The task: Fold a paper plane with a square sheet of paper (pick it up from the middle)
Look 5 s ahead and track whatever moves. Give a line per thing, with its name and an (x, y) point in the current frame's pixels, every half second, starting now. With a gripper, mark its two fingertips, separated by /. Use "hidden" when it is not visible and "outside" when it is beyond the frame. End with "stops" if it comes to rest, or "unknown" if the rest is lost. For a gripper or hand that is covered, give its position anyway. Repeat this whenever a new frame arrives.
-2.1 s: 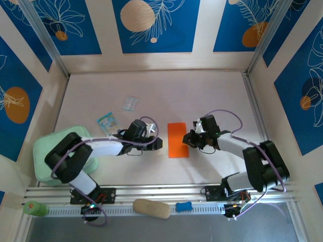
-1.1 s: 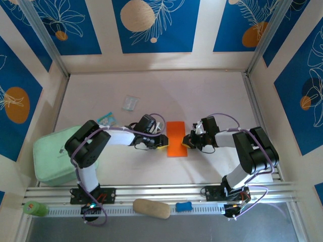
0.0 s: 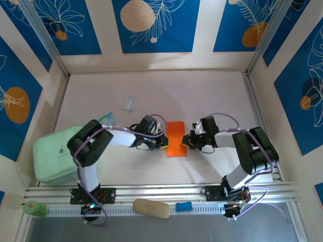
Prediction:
orange sheet of paper: (176, 139) (171, 141) (167, 141) (166, 140) (166, 140) (166, 141) (164, 142) stops
robot's left gripper: (169, 145)/(169, 145) (164, 147)/(164, 147) (161, 147)/(161, 147) (161, 147)/(161, 147) (161, 147)/(161, 147) (160, 148)/(160, 148) (160, 147)/(160, 147) (149, 141)/(155, 139) (159, 126)/(160, 126) (161, 136)/(161, 136) (161, 136)/(161, 136)
robot's right gripper: (181, 143)/(181, 143) (174, 142)/(179, 143) (166, 150)/(172, 146) (158, 160)/(162, 153) (161, 160)/(164, 153) (161, 156)/(164, 151) (164, 154)/(165, 153) (165, 151)/(165, 151) (160, 155)/(160, 155) (162, 152)/(162, 152) (165, 146)/(165, 146)

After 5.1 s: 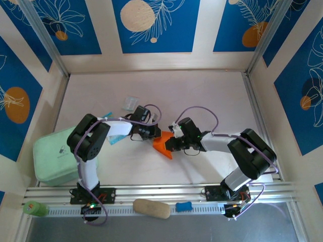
robot's left gripper: (161, 136)/(161, 136) (160, 137)/(160, 137) (159, 138)/(160, 138) (159, 138)/(159, 138) (159, 138)/(159, 138) (159, 138)/(159, 138) (156, 132)/(158, 131) (157, 145)/(157, 145) (159, 149)/(159, 149) stops
robot's right gripper: (166, 147)/(166, 147) (168, 151)/(168, 151) (167, 150)/(167, 150) (167, 153)/(167, 153) (166, 152)/(166, 152) (165, 152)/(165, 152) (164, 152)/(164, 152) (164, 151)/(164, 151) (164, 151)/(164, 151) (164, 151)/(165, 151) (166, 147)/(169, 148)

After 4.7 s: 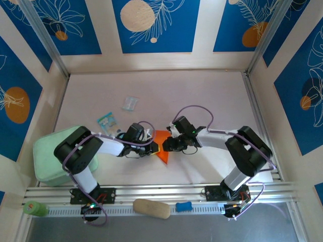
robot's right gripper: (164, 149)/(168, 148) (164, 153)/(165, 153) (158, 158)/(159, 158) (160, 160)/(161, 160) (164, 161)/(165, 161) (160, 160)/(161, 160) (166, 165)/(167, 165) (162, 159)/(163, 159) (171, 167)/(172, 167) (162, 154)/(163, 154) (164, 155)/(165, 155)

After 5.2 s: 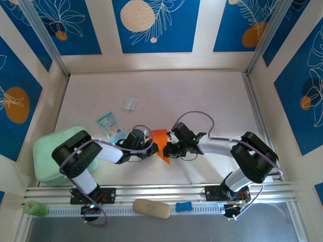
robot's left gripper: (159, 150)/(159, 150) (159, 150)/(159, 150) (159, 150)/(159, 150) (159, 150)/(159, 150) (160, 150)/(160, 150) (157, 150)/(158, 150) (159, 150)/(160, 150) (151, 144)/(151, 144) (147, 137)/(147, 137) (154, 147)/(154, 147) (152, 144)/(153, 143)
robot's right gripper: (164, 155)/(165, 155) (164, 154)/(165, 155) (165, 156)/(166, 156) (166, 156)/(167, 156) (164, 152)/(165, 152) (166, 157)/(166, 157) (166, 157)/(166, 157) (166, 156)/(166, 156) (166, 156)/(166, 156) (166, 156)/(166, 156) (168, 149)/(173, 149)

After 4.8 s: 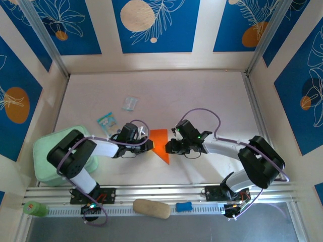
robot's left gripper: (154, 147)/(154, 147) (147, 142)/(150, 141) (144, 143)/(147, 142) (143, 143)/(147, 141) (145, 142)/(149, 139) (146, 140)/(150, 137) (150, 137)/(153, 134) (148, 138)/(148, 138) (150, 137)/(151, 136) stops
robot's right gripper: (167, 150)/(171, 150) (167, 148)/(172, 149) (166, 144)/(170, 145) (162, 146)/(164, 146) (162, 146)/(163, 146) (164, 144)/(164, 144) (166, 144)/(166, 144) (169, 142)/(173, 142) (161, 157)/(164, 152) (160, 154)/(163, 149) (161, 153)/(163, 150)

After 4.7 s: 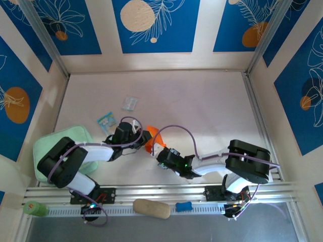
orange sheet of paper: (154, 141) (154, 141) (153, 141) (153, 141) (153, 142) (151, 143) (150, 144) (150, 145) (149, 145) (146, 146) (143, 146)
robot's left gripper: (152, 136)/(152, 136) (152, 137)/(152, 137) (152, 136)/(152, 136) (151, 137)/(151, 136) (150, 137)/(150, 136) (145, 139)/(150, 135) (148, 138)/(148, 138) (148, 137)/(148, 137) (148, 137)/(148, 137) (143, 138)/(148, 134) (134, 137)/(141, 132)
robot's right gripper: (161, 153)/(163, 150) (161, 153)/(163, 150) (162, 152)/(163, 150) (163, 150)/(163, 150) (163, 151)/(164, 150) (162, 151)/(162, 151) (160, 152)/(162, 150) (160, 151)/(161, 149) (159, 151)/(161, 149) (159, 153)/(159, 153) (155, 153)/(155, 153)

